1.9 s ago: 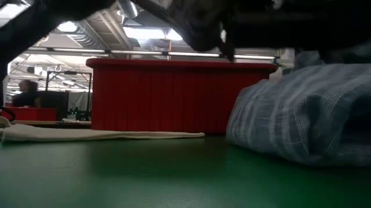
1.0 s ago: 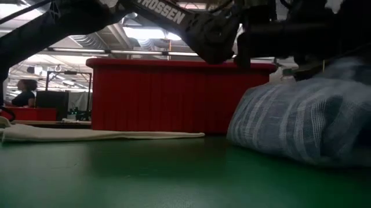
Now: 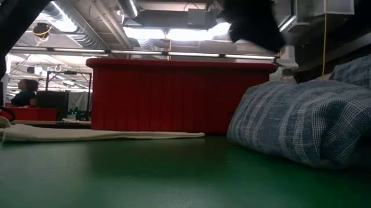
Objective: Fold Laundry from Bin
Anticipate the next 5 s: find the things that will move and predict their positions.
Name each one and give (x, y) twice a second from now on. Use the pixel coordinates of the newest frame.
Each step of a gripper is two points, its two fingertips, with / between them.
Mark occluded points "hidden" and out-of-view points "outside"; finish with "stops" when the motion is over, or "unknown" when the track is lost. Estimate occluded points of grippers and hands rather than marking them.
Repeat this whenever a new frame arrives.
blue striped cloth: (325, 118) (321, 120) (300, 119) (276, 119) (269, 119) (268, 118) (270, 116) (274, 115) (270, 119) (264, 123) (264, 123)
robot's left gripper: (275, 52)/(279, 45) (268, 93)/(271, 90) (201, 144)/(200, 146) (162, 142)/(157, 143) (161, 142)/(156, 144) (155, 142)/(150, 144) (154, 131)/(149, 132) (154, 131)/(149, 132) (158, 129)/(153, 131) (160, 127)/(156, 128) (162, 97)/(159, 96)
robot's right gripper: outside outside/(357, 25) outside/(341, 42) (286, 27)/(269, 32) (274, 62)/(256, 64) (269, 73)/(268, 73) (297, 56)/(297, 56) (321, 62)/(320, 61) (321, 61)/(313, 59) (313, 49)/(304, 51) (321, 66)/(310, 71)

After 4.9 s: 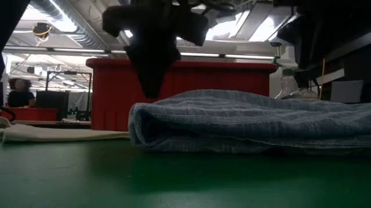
blue striped cloth: (264, 123) (264, 123) (266, 126) (268, 125) (268, 125) (268, 126) (269, 129) (268, 127) (268, 127) (268, 129) (265, 127)
robot's left gripper: (155, 98)/(151, 98) (179, 89)/(176, 85) (148, 140)/(140, 140) (126, 121)/(116, 121) (178, 74)/(175, 70) (195, 113)/(194, 113) (173, 133)/(173, 135) (197, 84)/(196, 82) (208, 90)/(206, 86) (194, 147)/(190, 148) (203, 76)/(201, 73)
robot's right gripper: (315, 60)/(305, 64) outside/(369, 107) outside outside outside/(355, 66) outside/(362, 114) outside outside/(356, 84) (364, 109)/(350, 107) outside (336, 77)/(325, 78)

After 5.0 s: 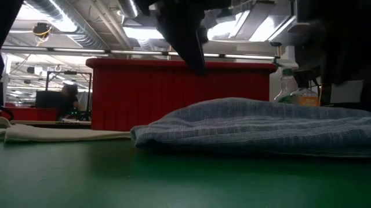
robot's left gripper: (203, 76)/(201, 73) (194, 105)/(193, 104) (193, 111)/(193, 111) (195, 57)/(195, 56) (195, 51)/(196, 53) (197, 50)/(198, 51) (197, 50)/(198, 51) (201, 47)/(202, 49) (199, 46)/(203, 49) (171, 66)/(174, 70) (144, 76)/(145, 80)
robot's right gripper: (336, 77)/(325, 78) (287, 33)/(272, 41) (285, 46)/(268, 56) (252, 14)/(243, 22) (228, 29)/(225, 34) stops

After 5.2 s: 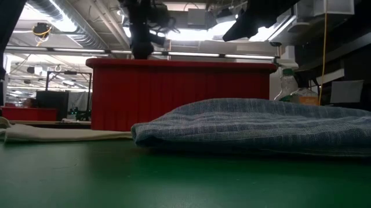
tan cloth: hidden hidden hidden hidden (151, 51) (160, 44) (166, 39) (168, 38) (172, 37) (175, 36) (183, 36)
robot's left gripper: (144, 71)/(145, 72) (139, 75)/(141, 76) (140, 81)/(142, 83) (145, 80)/(145, 80) (164, 17)/(164, 17) outside outside outside outside outside outside
robot's right gripper: (227, 31)/(225, 35) (227, 31)/(225, 35) (227, 31)/(225, 35) (226, 30)/(223, 33) (214, 12)/(215, 13) outside (218, 23)/(220, 25) outside outside outside outside

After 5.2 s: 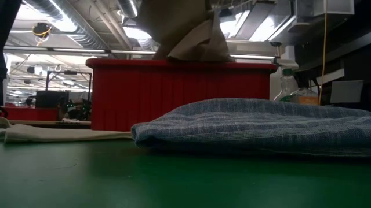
tan cloth: (187, 36) (205, 36) (217, 37) stops
robot's left gripper: outside outside (154, 14)/(155, 10) (149, 50)/(149, 49) (151, 63)/(152, 61) (148, 74)/(149, 71) (141, 83)/(143, 81) (139, 84)/(141, 83) (143, 82)/(146, 80) (148, 84)/(151, 81) (143, 89)/(149, 84)

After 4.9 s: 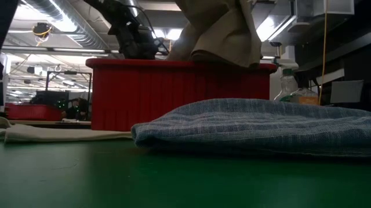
tan cloth: (217, 37) (217, 37) (217, 37) (223, 35) (228, 33) (229, 31) (221, 30) (212, 29) (213, 27) (225, 24) (248, 18)
robot's left gripper: (144, 88)/(149, 84) (147, 83)/(153, 75) (152, 75)/(156, 65) (161, 74)/(164, 65) (166, 64)/(167, 61) (172, 11)/(172, 10) outside outside outside outside outside

